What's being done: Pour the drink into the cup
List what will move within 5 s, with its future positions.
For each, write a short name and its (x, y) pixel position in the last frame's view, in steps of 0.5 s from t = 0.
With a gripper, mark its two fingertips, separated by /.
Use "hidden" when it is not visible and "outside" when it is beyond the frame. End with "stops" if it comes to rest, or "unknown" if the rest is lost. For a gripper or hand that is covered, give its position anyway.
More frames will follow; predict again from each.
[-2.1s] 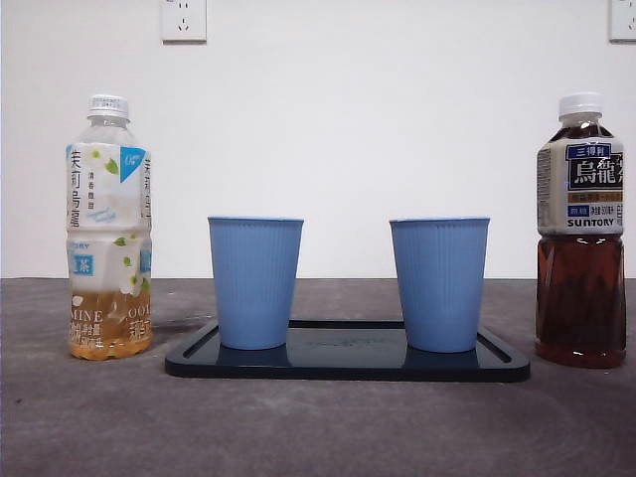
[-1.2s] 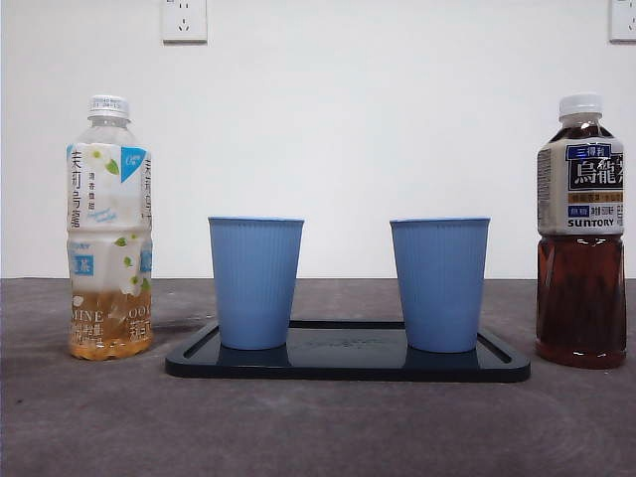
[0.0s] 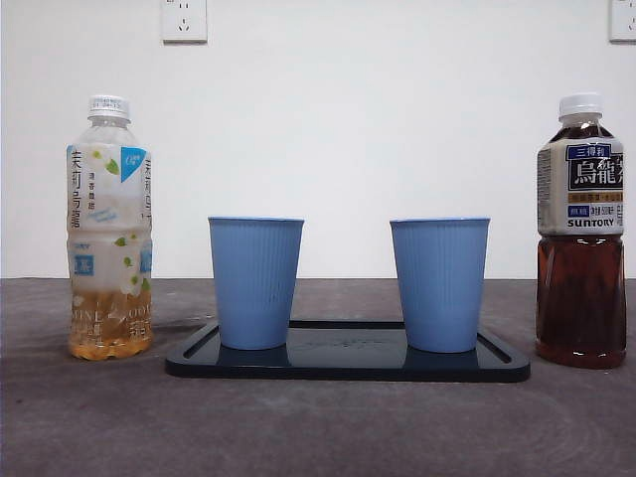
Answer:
dark oolong tea bottle: (580, 234) (580, 234) (580, 234) (580, 234) (580, 234) (580, 234) (583, 234) (590, 224) (601, 158) (593, 155) (582, 152)
right gripper: outside outside outside outside (572, 147)/(634, 160) (535, 211)/(627, 222) (531, 244)/(618, 250) (546, 236)/(618, 239) (583, 184)/(631, 159) (612, 197)/(621, 161) (608, 190)/(605, 155)

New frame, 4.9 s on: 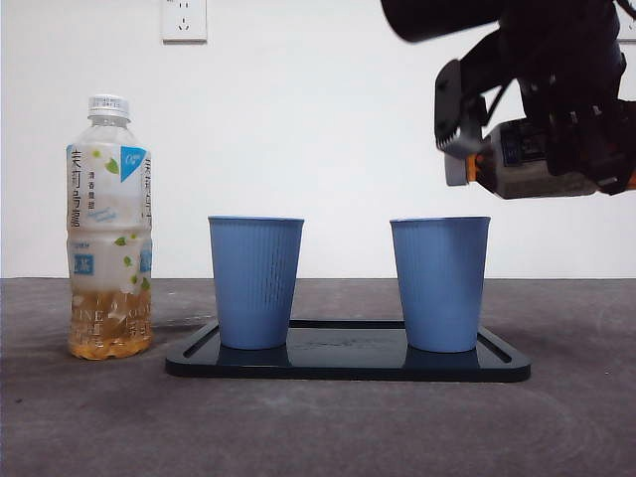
dark oolong tea bottle: (583, 154) (578, 144) (577, 142) (588, 118) (616, 60) (594, 210) (587, 235) stops
left gripper: outside outside outside outside outside outside outside outside outside (98, 122)/(6, 153) (142, 177)/(53, 200)
right gripper: (608, 193)/(606, 157) (607, 181)/(601, 147) (605, 180)/(599, 145) (592, 155)/(608, 125) (564, 88)/(632, 70) (551, 229)/(624, 229) (544, 247)/(618, 247) (522, 207)/(618, 212) (534, 126)/(633, 147) outside outside

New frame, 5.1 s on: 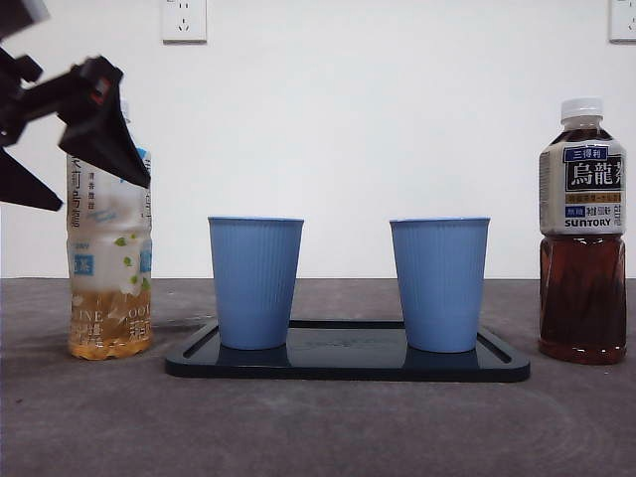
jasmine tea bottle with white label: (109, 231) (109, 231) (109, 231) (102, 216) (83, 144) (75, 111) (88, 141) (103, 166) (105, 188) (102, 190) (103, 179)
left gripper: (148, 185)/(60, 207) (164, 211)/(80, 229) (160, 222)/(84, 232) (148, 206)/(79, 210) (134, 133)/(52, 124) (124, 114)/(52, 88) (129, 164)/(93, 130) (130, 199)/(114, 164) (123, 226)/(115, 190) (117, 230)/(112, 195) (119, 219)/(115, 184)

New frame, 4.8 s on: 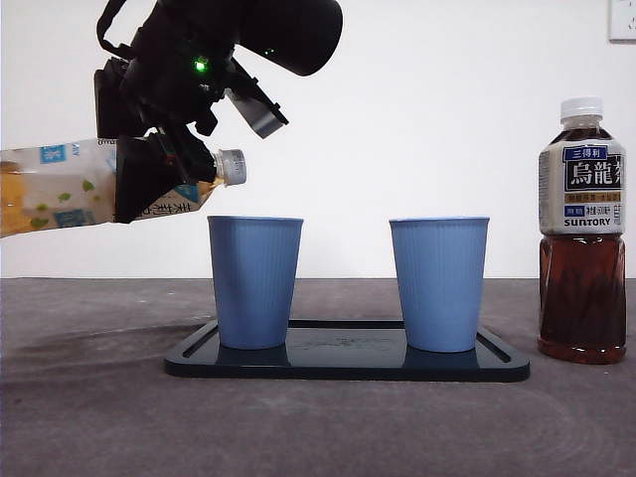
jasmine tea bottle with white label: (104, 183) (102, 175) (102, 172) (102, 176) (102, 175) (133, 133) (148, 109) (112, 159) (114, 211) (118, 227) (119, 231)
left gripper: (121, 223)/(115, 187) (117, 216)/(115, 180) (115, 214)/(115, 178) (115, 218)/(116, 183) (114, 217)/(116, 182) (165, 161)/(132, 128) (196, 124)/(133, 94) (160, 160)/(89, 145) (157, 206)/(88, 209) (160, 220)/(94, 224) (164, 217)/(93, 222)

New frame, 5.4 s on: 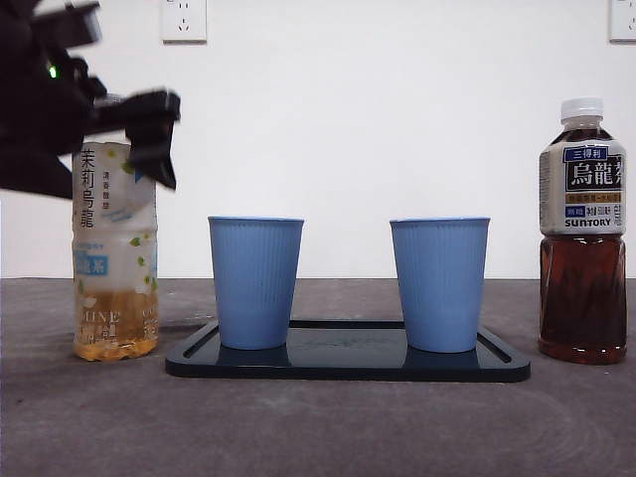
left gripper: (174, 188)/(84, 199) (145, 118)/(47, 137) outside outside outside outside outside outside outside outside outside

